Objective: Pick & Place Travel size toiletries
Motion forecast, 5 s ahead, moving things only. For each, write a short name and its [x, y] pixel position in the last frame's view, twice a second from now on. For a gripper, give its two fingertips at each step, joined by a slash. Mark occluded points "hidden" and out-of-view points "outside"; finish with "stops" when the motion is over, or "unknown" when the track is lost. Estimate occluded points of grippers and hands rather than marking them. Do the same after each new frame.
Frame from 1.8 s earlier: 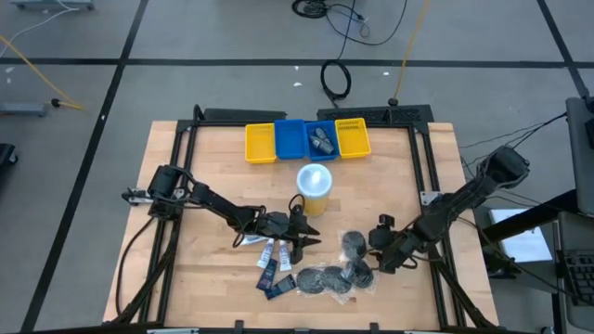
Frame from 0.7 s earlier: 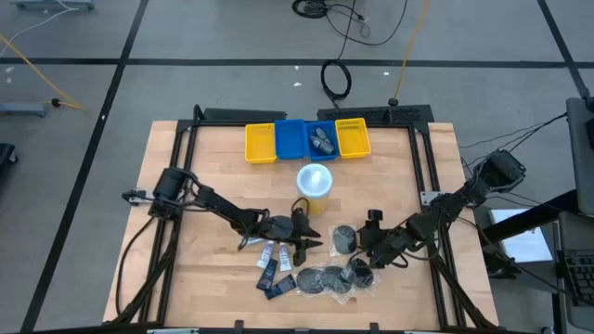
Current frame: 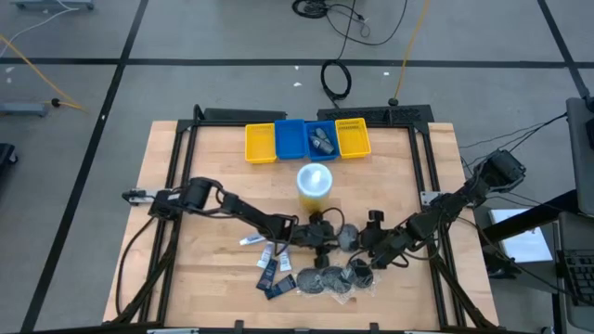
round black item in clear wrapper: [347, 238] [351, 236] [352, 236] [348, 236] [346, 235] [346, 234] [347, 233] [347, 233] [346, 229] [346, 224] [345, 220]
robot's left gripper: [335, 238]/[336, 245] [334, 238]/[335, 244] [334, 238]/[335, 244] [334, 238]/[335, 244] [334, 238]/[335, 244] [334, 238]/[335, 244] [334, 238]/[335, 245] [334, 239]/[335, 245] [334, 240]/[335, 247] [329, 235]/[329, 242] [319, 213]/[320, 221]
robot's right gripper: [359, 247]/[358, 235] [367, 243]/[367, 231] [366, 241]/[366, 229] [357, 240]/[357, 229] [352, 242]/[352, 230] [351, 240]/[352, 228] [352, 246]/[353, 235] [346, 239]/[350, 231] [349, 239]/[350, 238] [351, 236]/[351, 235] [353, 221]/[353, 220]

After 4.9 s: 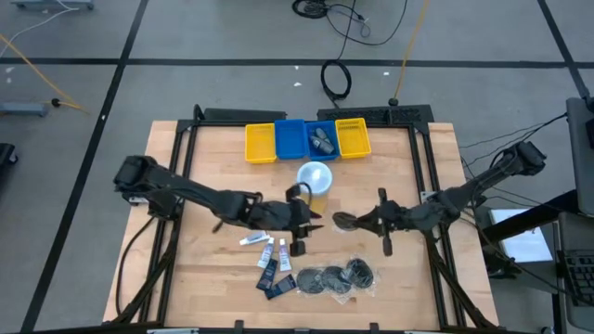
round black item in clear wrapper: [345, 221] [342, 216] [339, 211] [337, 207] [335, 209] [334, 209] [334, 207] [334, 206] [314, 185] [289, 158] [265, 135]
robot's left gripper: [322, 216]/[323, 224] [319, 203]/[320, 212] [320, 201]/[321, 210] [321, 192]/[324, 211] [328, 193]/[330, 211] [328, 197]/[330, 208] [329, 206]/[329, 207] [329, 206]/[329, 206] [313, 185]/[313, 185] [284, 152]/[284, 152] [265, 136]/[265, 136]
robot's right gripper: [353, 223]/[353, 222] [350, 210]/[350, 209] [345, 211]/[345, 209] [345, 212]/[345, 210] [342, 212]/[342, 210] [342, 212]/[342, 210] [342, 213]/[342, 209] [342, 217]/[342, 206] stops

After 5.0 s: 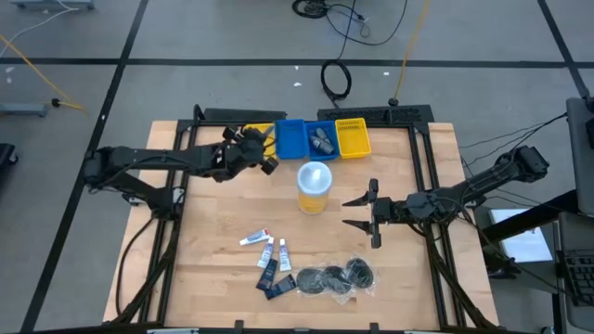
robot's left gripper: [265, 136]/[265, 136] [256, 132]/[256, 132] [258, 136]/[258, 136] [259, 136]/[263, 139] [256, 130]/[266, 135] [267, 140]/[275, 148] [287, 199]/[289, 211] [304, 237]/[302, 251] [322, 253]/[319, 266] [329, 254]/[325, 267] [328, 254]/[325, 267]
robot's right gripper: [342, 220]/[342, 205] [342, 220]/[342, 205] [342, 219]/[342, 205] [342, 219]/[342, 205] [343, 221]/[342, 207] [349, 239]/[347, 227] [362, 269]/[357, 257] [364, 271]/[360, 259] [365, 269]/[363, 258] [366, 267]/[365, 257] [368, 264]/[368, 263]

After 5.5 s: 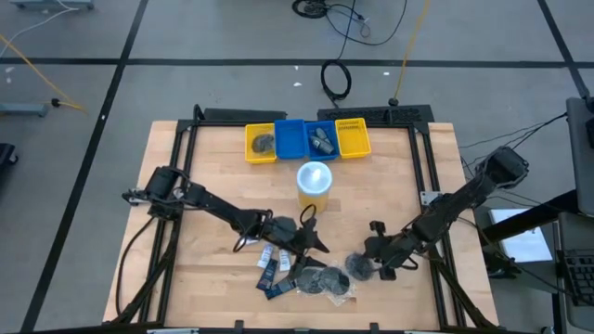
round black item in clear wrapper: [359, 266] [353, 251] [350, 234] [348, 223] [347, 219] [346, 218] [347, 219] [347, 219] [347, 220] [344, 216] [340, 209]
robot's left gripper: [330, 252]/[327, 265] [332, 243]/[330, 256] [334, 241]/[332, 253] [336, 235]/[335, 247] [340, 221]/[341, 233] [341, 213]/[343, 225] [342, 217]/[343, 226] [342, 223]/[342, 224] stops
robot's right gripper: [364, 258]/[364, 258] [359, 246]/[359, 246] [360, 231]/[360, 231] [361, 221]/[361, 221] [359, 215]/[359, 215] [358, 215]/[358, 215] [358, 215]/[358, 215] [358, 215]/[358, 215] [358, 216]/[358, 215] [358, 223]/[359, 211] [358, 223]/[360, 209]

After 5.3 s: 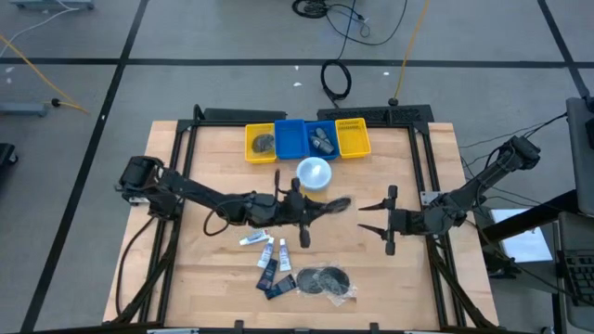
round black item in clear wrapper: [337, 205] [317, 174] [297, 144] [280, 129] [267, 127] [259, 127] [259, 130] [259, 132] [261, 135] [265, 140] [265, 141]
robot's left gripper: [332, 208]/[332, 208] [314, 171]/[314, 171] [291, 142]/[291, 143] [275, 134]/[275, 134] [262, 133]/[262, 133] [254, 134]/[254, 134] [255, 135]/[255, 135] [254, 135]/[254, 135] [254, 135]/[257, 137] [256, 135]/[261, 138] [272, 152]/[276, 156]

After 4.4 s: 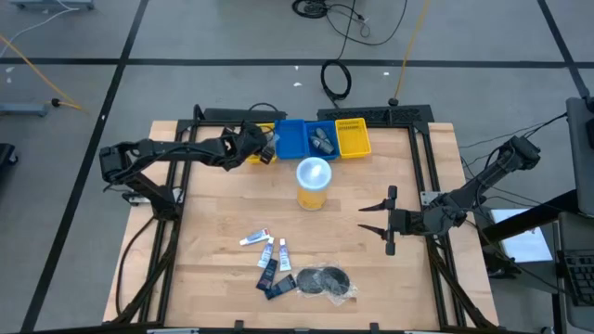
round black item in clear wrapper: [334, 281] [334, 281] [334, 281] [334, 281] [334, 281] [334, 281] [334, 281] [333, 278] [333, 274] [334, 270] [335, 267]
robot's left gripper: [254, 134]/[259, 137] [267, 145]/[272, 150] [283, 194]/[285, 200] [298, 230]/[297, 238] [310, 251]/[309, 258] [318, 262]/[316, 268] [319, 264]/[317, 271] [318, 263]/[317, 270] [317, 260]/[317, 267] stops
robot's right gripper: [358, 224]/[359, 211] [358, 224]/[359, 211] [358, 225]/[359, 211] [352, 249]/[350, 237] [355, 268]/[352, 256] [356, 285]/[352, 274] [355, 297]/[352, 285] [350, 298]/[348, 286] [351, 287]/[349, 275] [353, 270]/[353, 266] [352, 269]/[352, 269]

